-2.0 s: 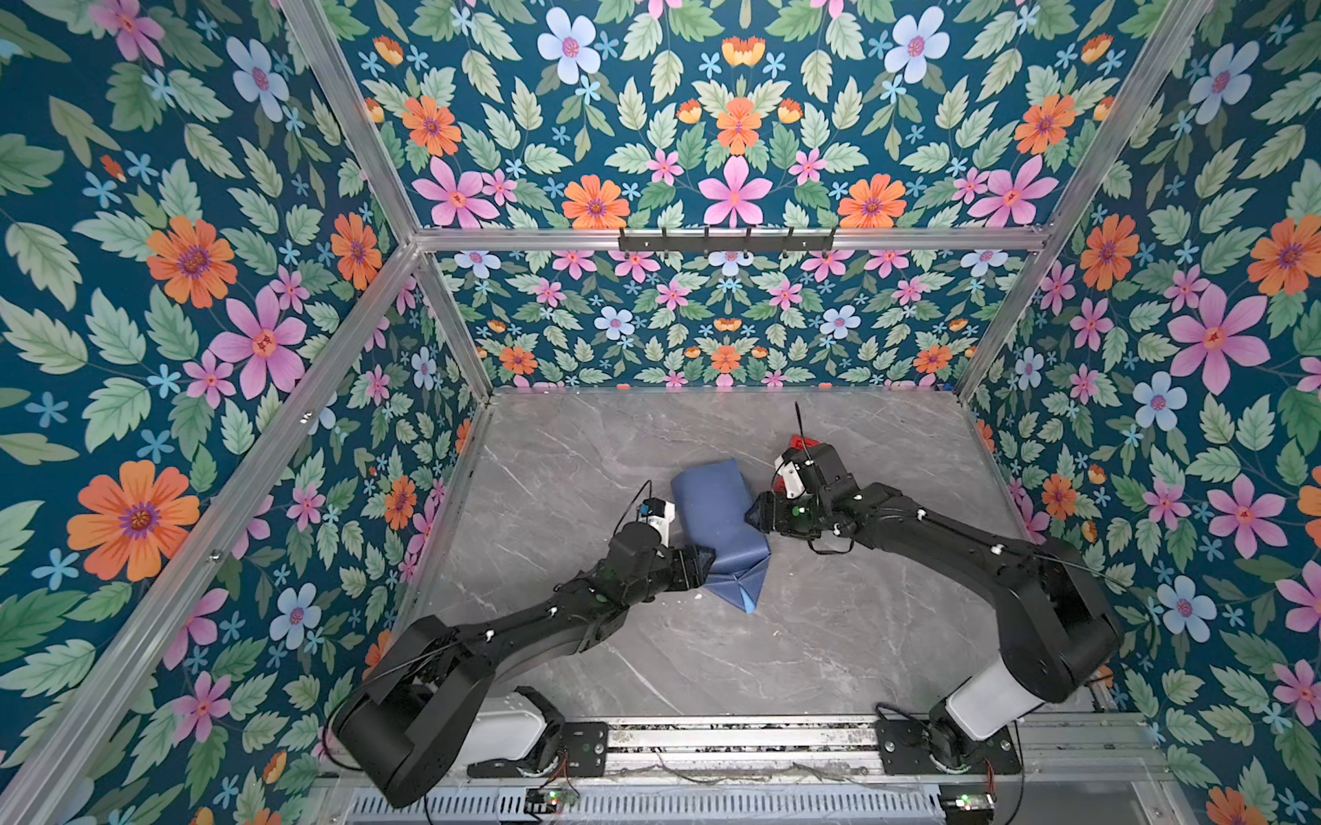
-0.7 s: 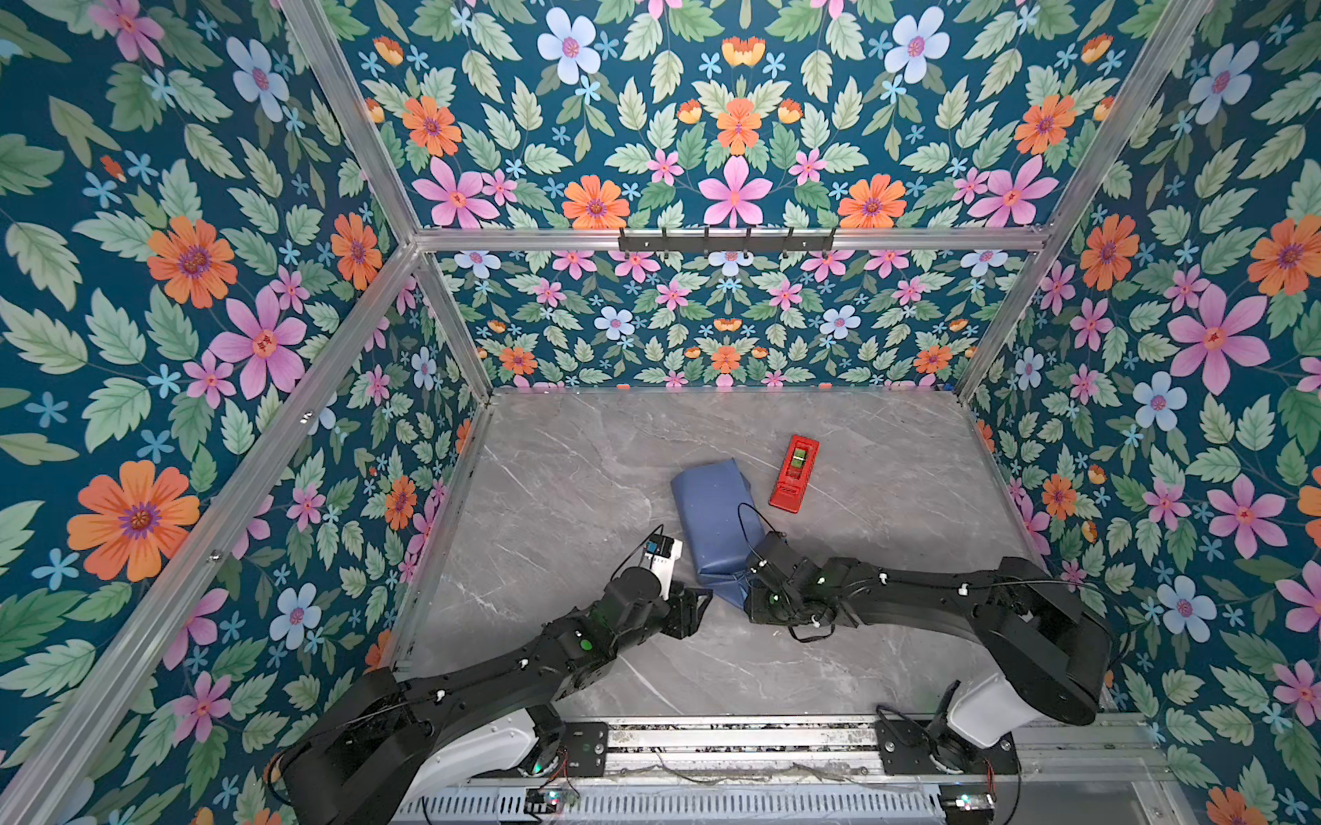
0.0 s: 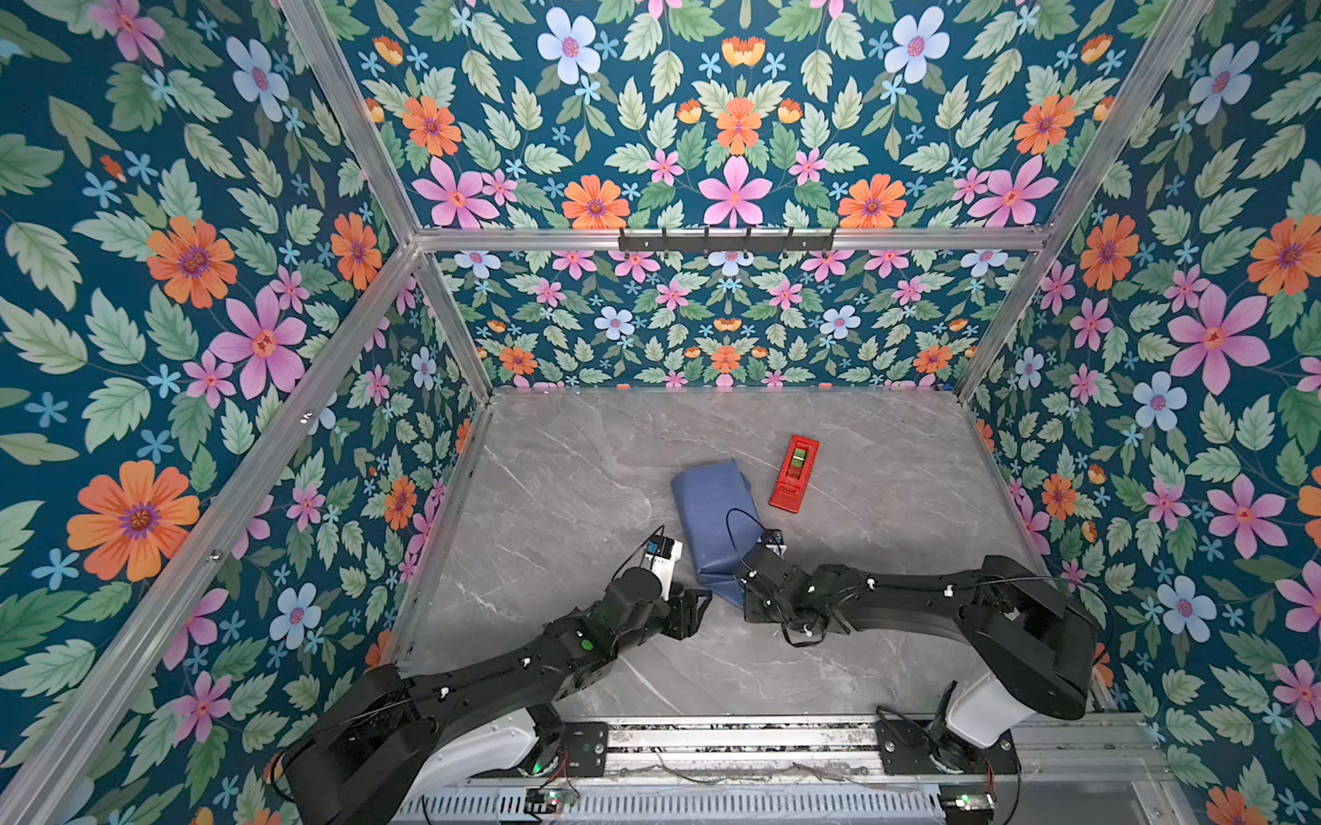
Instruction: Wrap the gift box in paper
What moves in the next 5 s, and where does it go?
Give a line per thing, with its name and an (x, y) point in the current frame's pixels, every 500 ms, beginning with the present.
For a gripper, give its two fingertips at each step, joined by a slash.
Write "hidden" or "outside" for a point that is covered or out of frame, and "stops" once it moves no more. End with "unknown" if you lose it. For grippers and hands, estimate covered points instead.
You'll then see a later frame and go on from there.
robot's left gripper: (683, 587)/(710, 594) (684, 591)/(711, 599) (710, 597)/(727, 616) (731, 602)/(739, 630) (734, 599)/(739, 624) (734, 598)/(738, 617) (735, 603)/(737, 613) (733, 602)/(734, 605) (731, 604)/(731, 605) stops
robot's right gripper: (751, 600)/(762, 601) (755, 599)/(756, 599) (758, 603)/(758, 603) (755, 603)/(755, 603) (757, 606)/(758, 606) (756, 607)/(757, 607) (751, 603)/(752, 603) (747, 601)/(748, 601) (754, 591)/(765, 597) (733, 541)/(743, 543) (734, 557)/(741, 559)

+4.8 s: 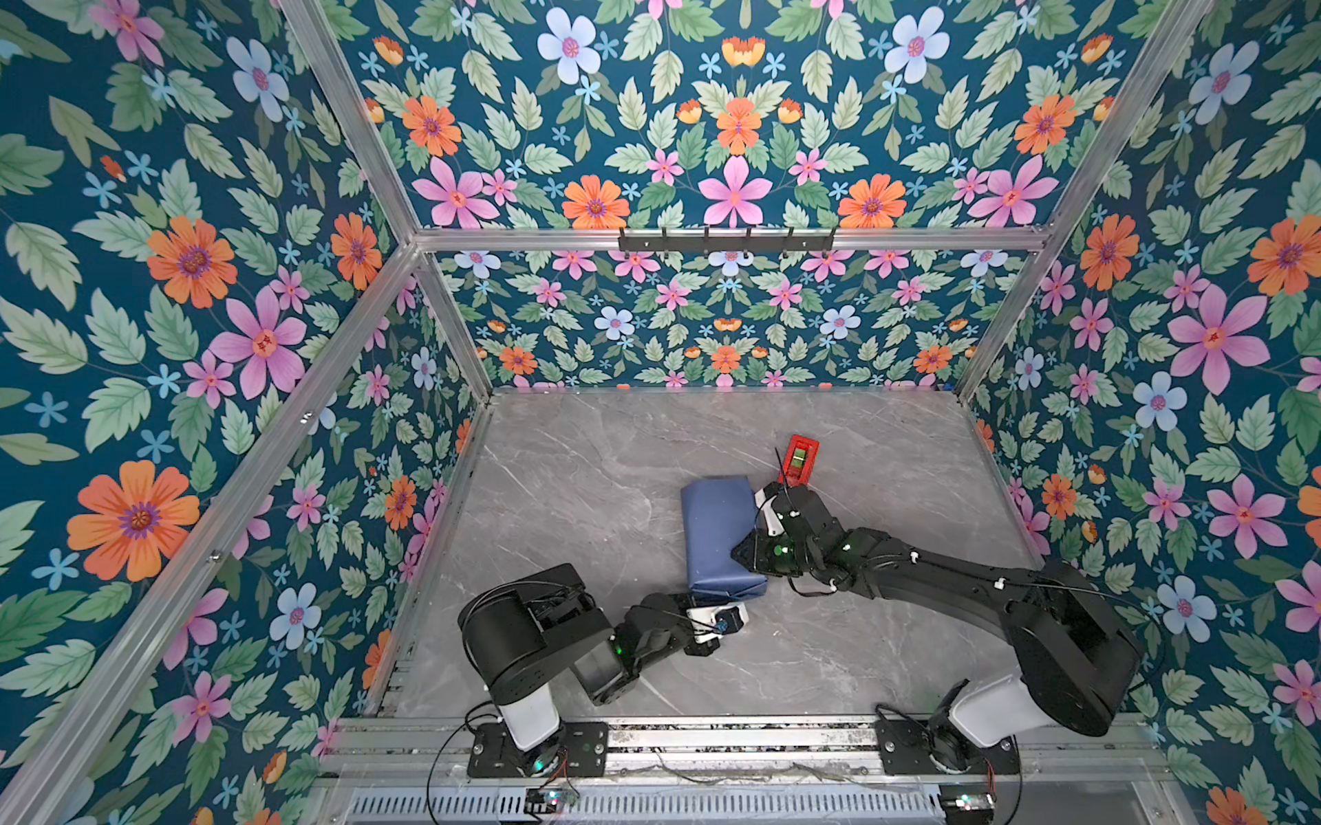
robot's left gripper: (730, 599)/(730, 600) (728, 590)/(728, 590) (726, 590)/(727, 591) (726, 590)/(726, 590) (726, 590)/(726, 590) (726, 590)/(726, 590) (726, 584)/(732, 595) (716, 573)/(732, 610) (704, 547)/(723, 595) stops
robot's right gripper: (732, 553)/(740, 555) (736, 559)/(742, 561) (733, 564)/(740, 565) (748, 571)/(772, 565) (756, 624)/(790, 601) (742, 607)/(773, 586) (744, 599)/(772, 583) stops

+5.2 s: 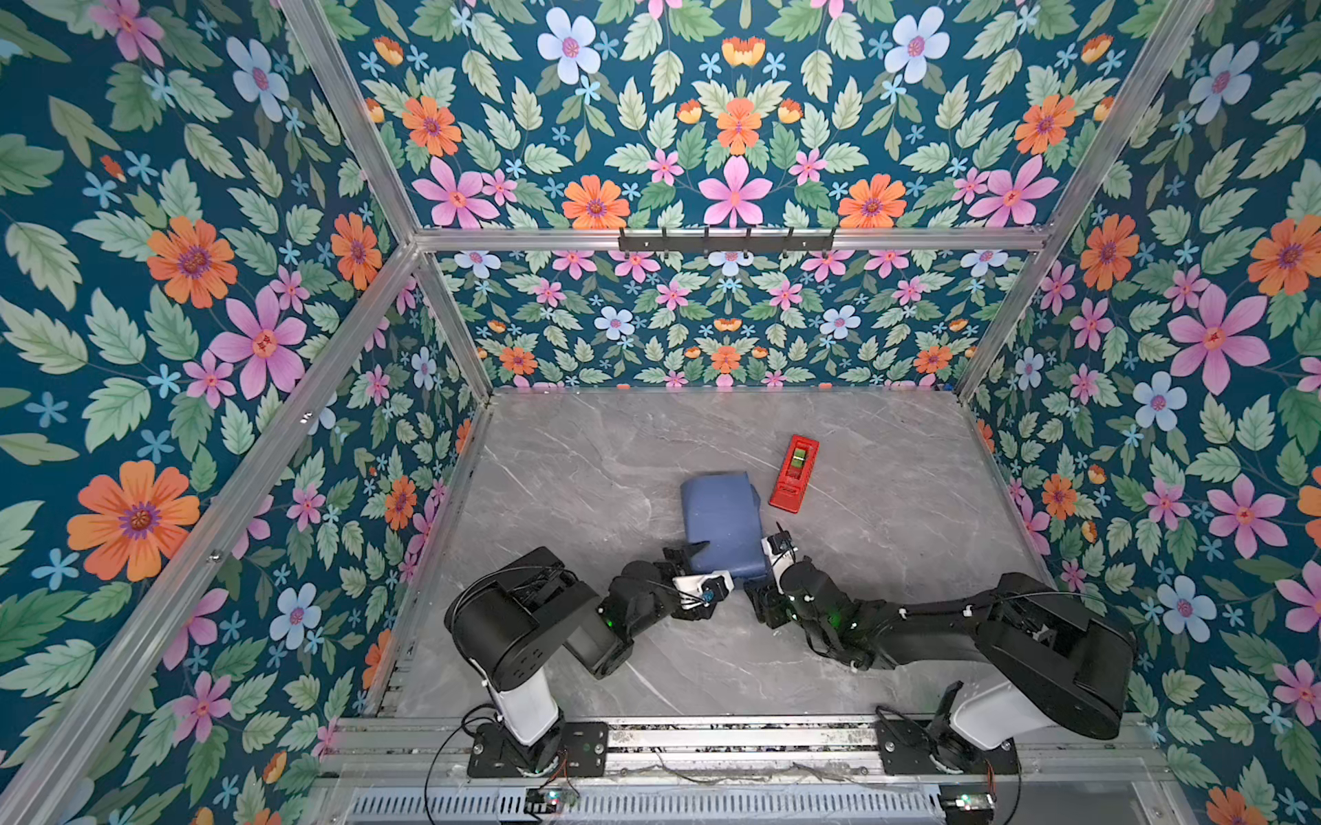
robot's right gripper: (747, 586)/(775, 574) (740, 575)/(772, 563) (764, 571)/(797, 560) (793, 519)/(824, 523) (793, 472)/(814, 487) (793, 470)/(812, 486) (787, 472)/(799, 483) (786, 474)/(793, 481) (787, 475)/(789, 477) stops

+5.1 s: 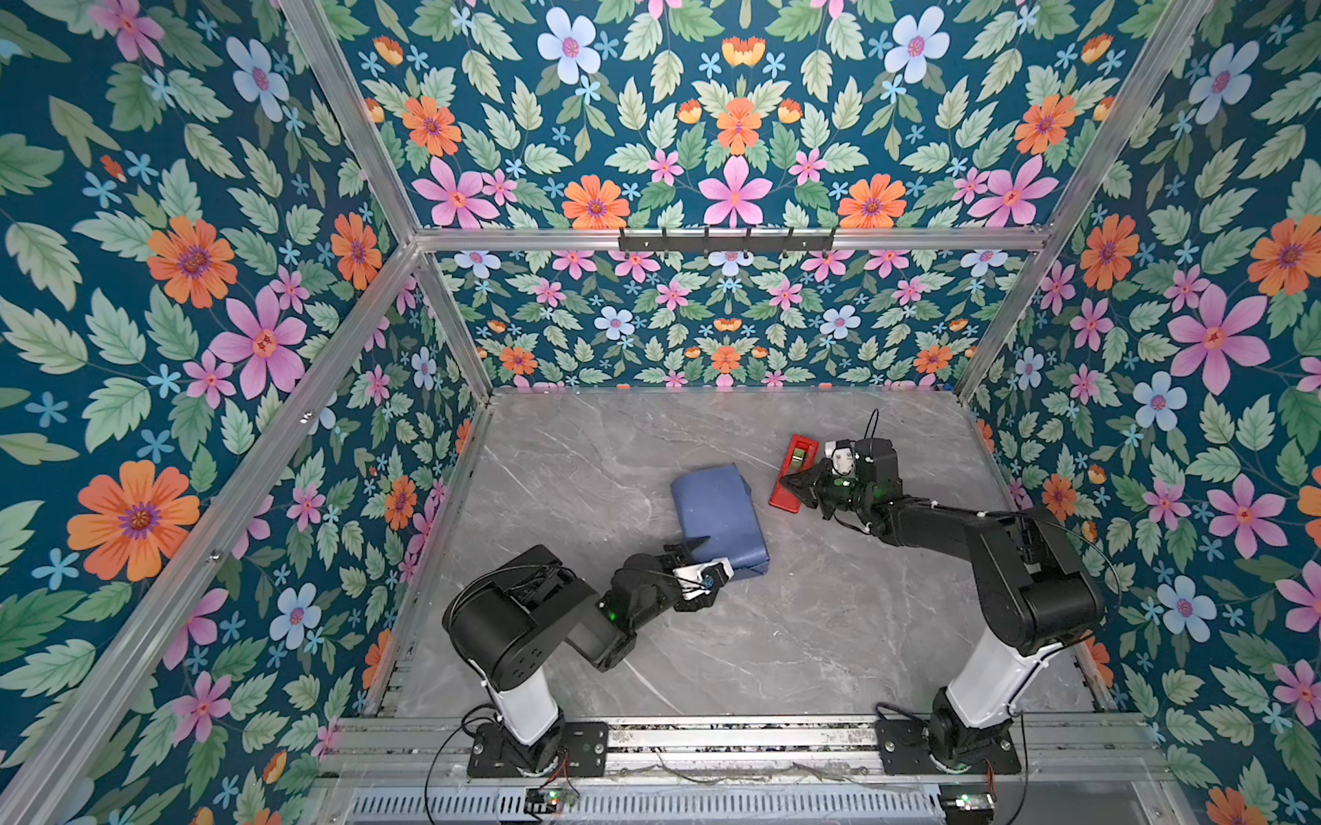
robot's right gripper: (782, 478)/(782, 479) (781, 503)/(781, 503) (791, 511)/(791, 511) (791, 537)/(791, 537) (747, 588)/(747, 588) (729, 583)/(729, 583) (730, 582)/(730, 582) (732, 581)/(732, 581) stops

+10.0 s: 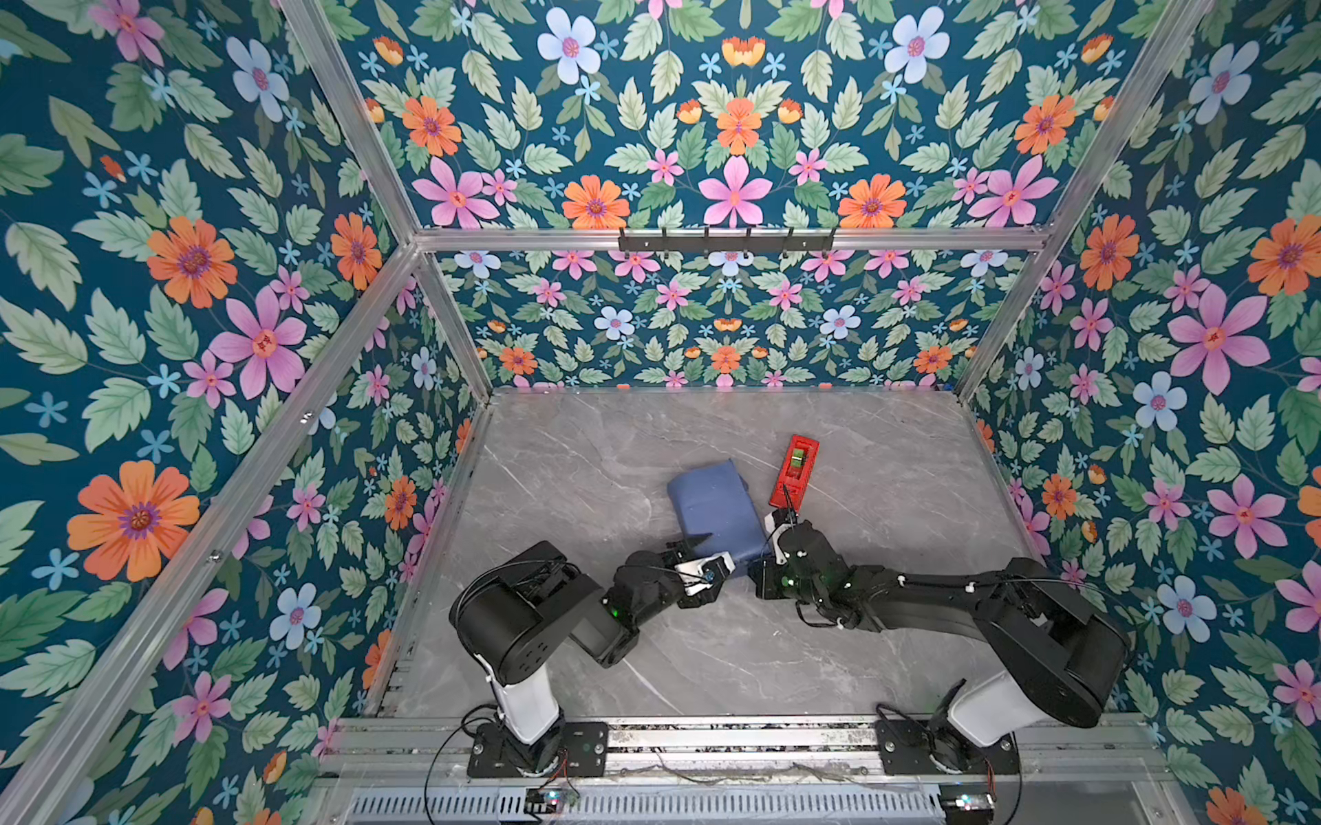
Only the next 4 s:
gift box in blue wrapping paper: (718, 518) (718, 518) (718, 518) (720, 519) (720, 520) (722, 528) (731, 553) (732, 543) (729, 525)
robot's left gripper: (709, 536)/(725, 570) (709, 536)/(725, 569) (713, 532)/(731, 570) (692, 514)/(729, 556) (632, 517)/(677, 515) (684, 529)/(714, 523) (676, 548)/(712, 540) (700, 519)/(731, 512) (699, 498)/(730, 493)
robot's right gripper: (749, 571)/(752, 571) (733, 563)/(737, 563) (752, 552)/(756, 551) (783, 523)/(812, 526) (754, 502)/(795, 508) (732, 514)/(760, 523) (749, 548)/(780, 562) (739, 516)/(764, 530) (742, 505)/(765, 514)

